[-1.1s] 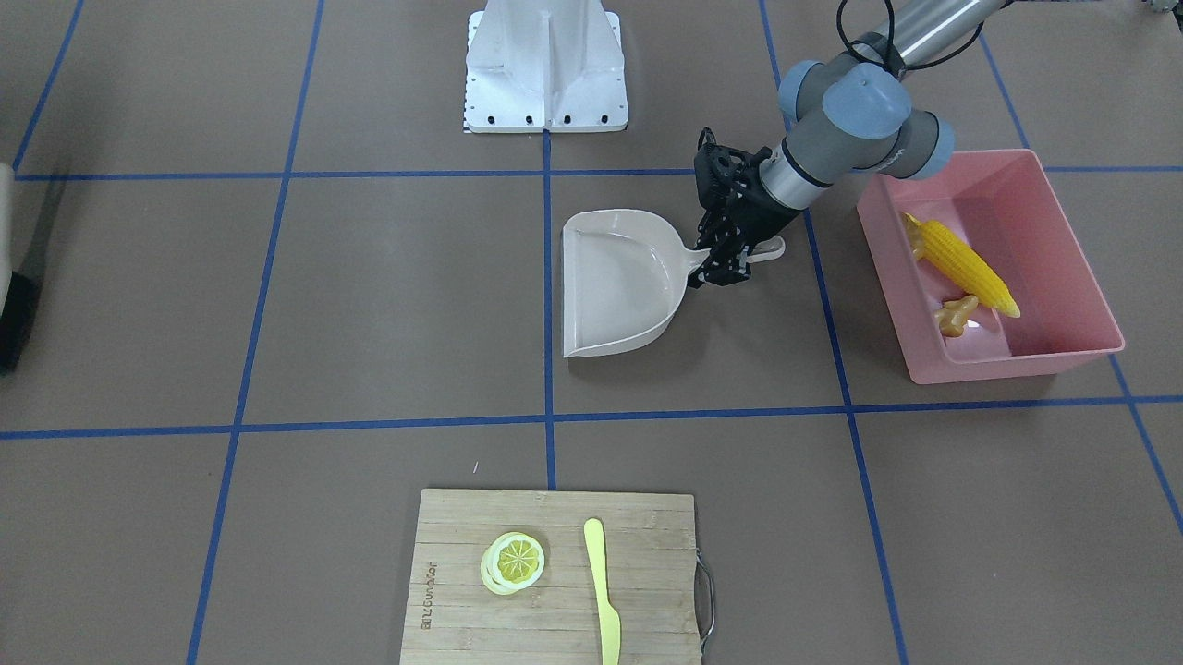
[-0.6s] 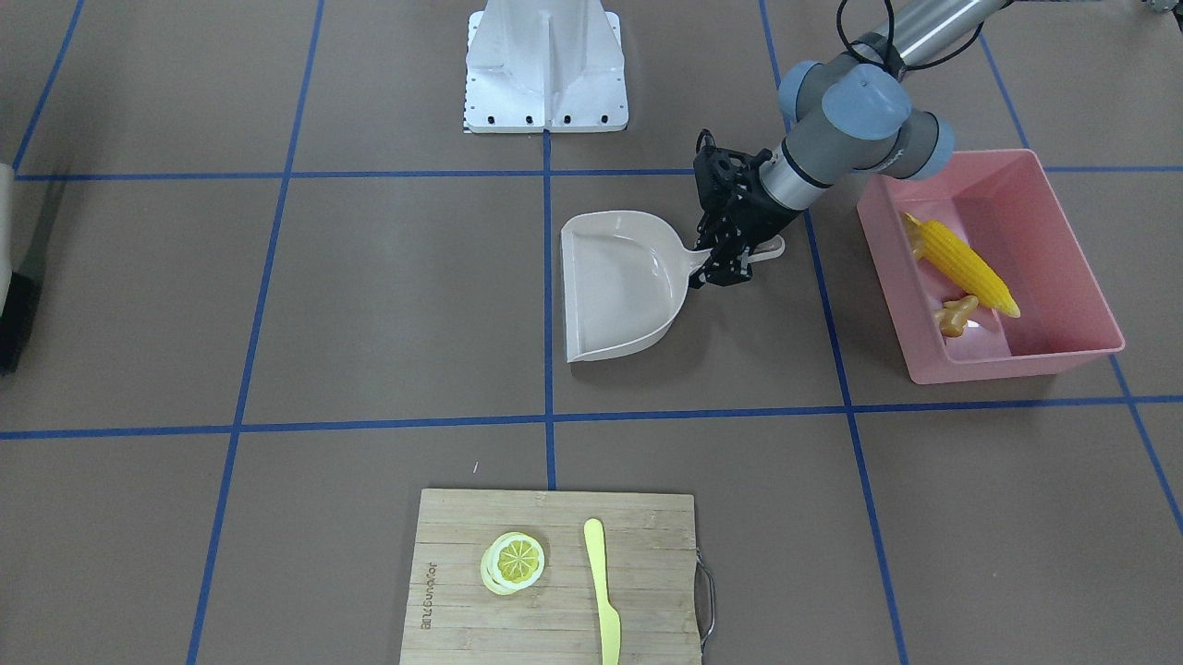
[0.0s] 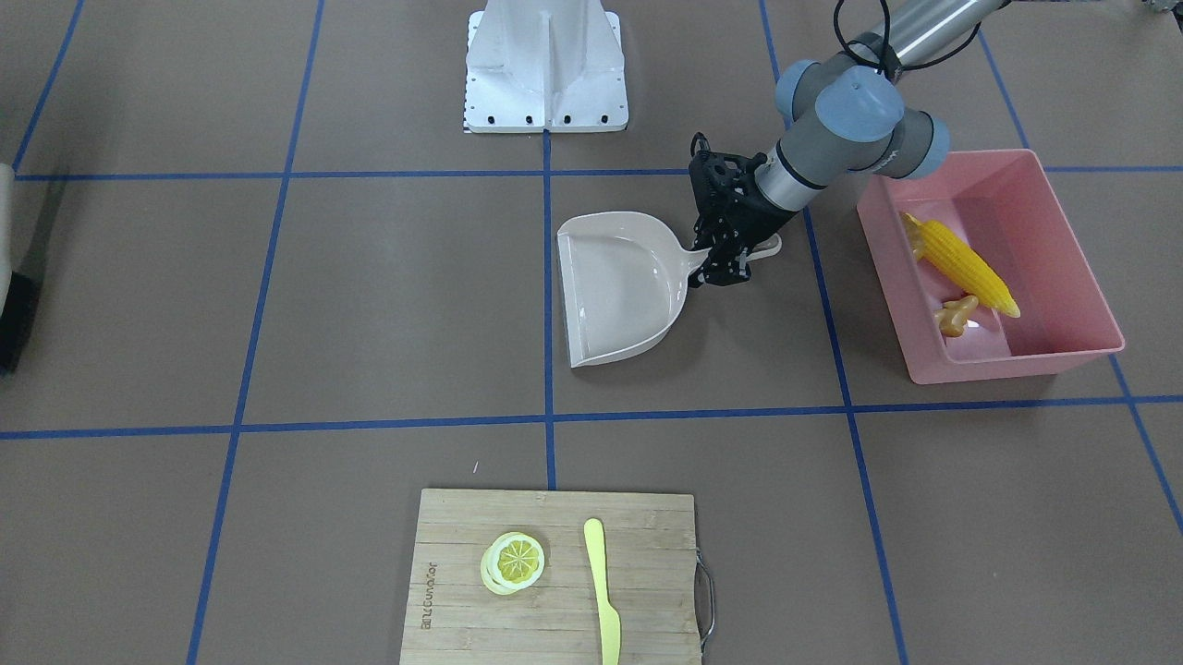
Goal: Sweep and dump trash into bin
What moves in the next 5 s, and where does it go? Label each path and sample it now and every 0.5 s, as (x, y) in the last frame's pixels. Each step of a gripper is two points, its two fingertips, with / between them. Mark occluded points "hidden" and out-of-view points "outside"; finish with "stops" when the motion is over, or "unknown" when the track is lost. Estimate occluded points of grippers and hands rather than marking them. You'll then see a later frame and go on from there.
robot's left gripper: (686, 279)/(686, 279) (679, 280)/(679, 280) (677, 280)/(677, 280) (687, 299)/(678, 249) (697, 280)/(686, 231) (762, 264)/(741, 215) (884, 306)/(836, 258) (987, 329)/(920, 287) (1154, 303)/(1079, 273) outside/(1173, 229) outside/(1177, 186)

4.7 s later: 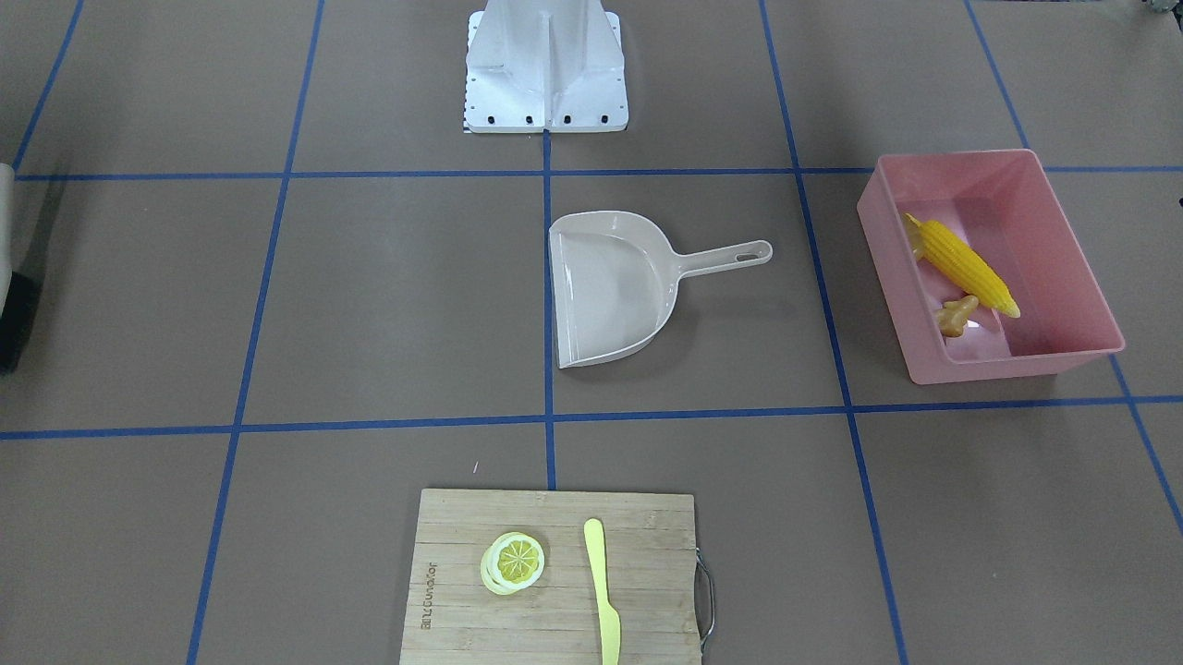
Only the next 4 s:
robot's left gripper: outside/(1181, 207) outside/(1175, 180) outside stops

